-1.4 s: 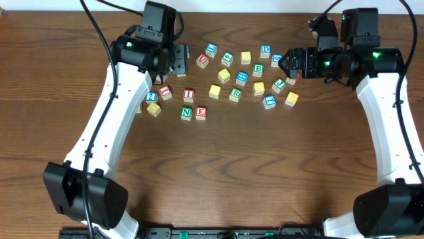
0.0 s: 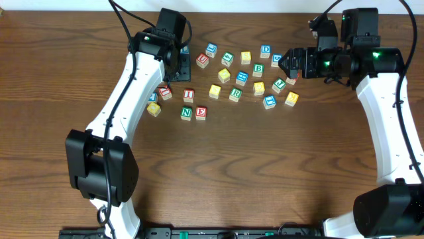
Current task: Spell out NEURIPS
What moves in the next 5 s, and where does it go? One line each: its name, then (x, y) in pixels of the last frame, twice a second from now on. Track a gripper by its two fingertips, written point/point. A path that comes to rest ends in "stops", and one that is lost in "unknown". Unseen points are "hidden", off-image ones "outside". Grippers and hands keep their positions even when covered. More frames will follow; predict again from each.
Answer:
robot's left gripper: (166, 72)/(184, 73) (167, 71)/(185, 72) (170, 70)/(188, 71) (171, 70)/(188, 71) (171, 70)/(188, 71) (170, 72)/(188, 72) (170, 76)/(188, 76) (172, 82)/(189, 82) (175, 83)/(191, 84) (178, 85)/(194, 86) (178, 86)/(194, 87)

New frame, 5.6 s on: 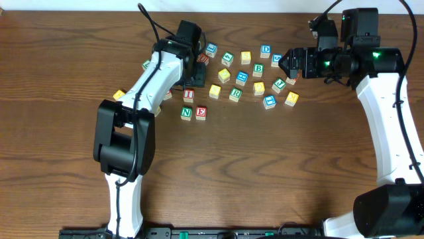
robot's left gripper: (185, 79)/(201, 81) (191, 65)/(207, 67) (190, 44)/(207, 48) (193, 30)/(210, 37) (196, 46)/(210, 53) (196, 49)/(210, 57) (193, 48)/(207, 56) (195, 55)/(206, 62) (196, 56)/(204, 62) (196, 43)/(204, 47) (198, 71)/(207, 73)

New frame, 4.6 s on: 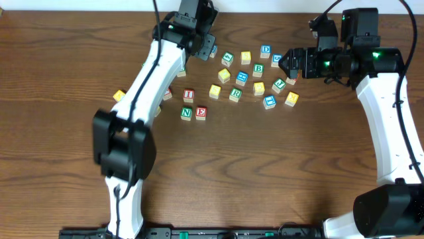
robot's left gripper: (197, 39)/(205, 43) (202, 80)/(211, 83) (213, 105)/(221, 106) (213, 111)/(221, 112) (208, 111)/(219, 112) (208, 110)/(220, 111) (208, 94)/(221, 95) (179, 74)/(193, 74) (168, 68)/(183, 68) stops

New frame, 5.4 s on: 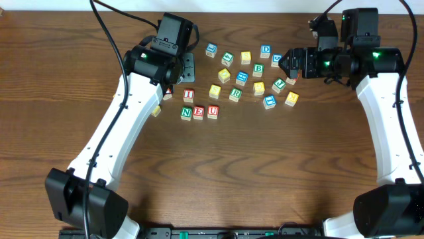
robot's left gripper: (170, 66)/(185, 66) (170, 65)/(185, 65) (172, 60)/(186, 60) (178, 60)/(192, 60) (191, 63)/(205, 64) (224, 81)/(241, 86) (227, 88)/(243, 95) (228, 90)/(241, 95) stops

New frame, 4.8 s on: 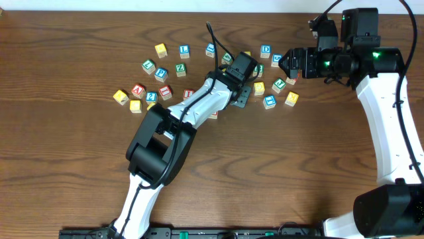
robot's left gripper: (230, 91)/(240, 96) (231, 92)/(238, 95) (222, 98)/(229, 99) (228, 110)/(235, 110) (224, 111)/(231, 111) (221, 110)/(232, 111) (223, 105)/(235, 106) (221, 90)/(234, 93) (186, 73)/(199, 74) (181, 69)/(194, 70) (176, 74)/(189, 75)

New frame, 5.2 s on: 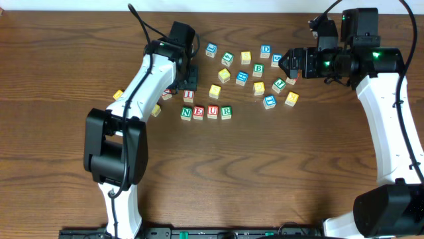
robot's left gripper: (177, 82)/(192, 84) (180, 91)/(195, 92) (185, 91)/(195, 93) (185, 92)/(195, 93) (188, 95)/(196, 96) (188, 88)/(196, 89) (196, 81)/(204, 82) (216, 91)/(224, 92) (235, 104)/(243, 106) (237, 109)/(245, 110) (236, 112)/(243, 113)

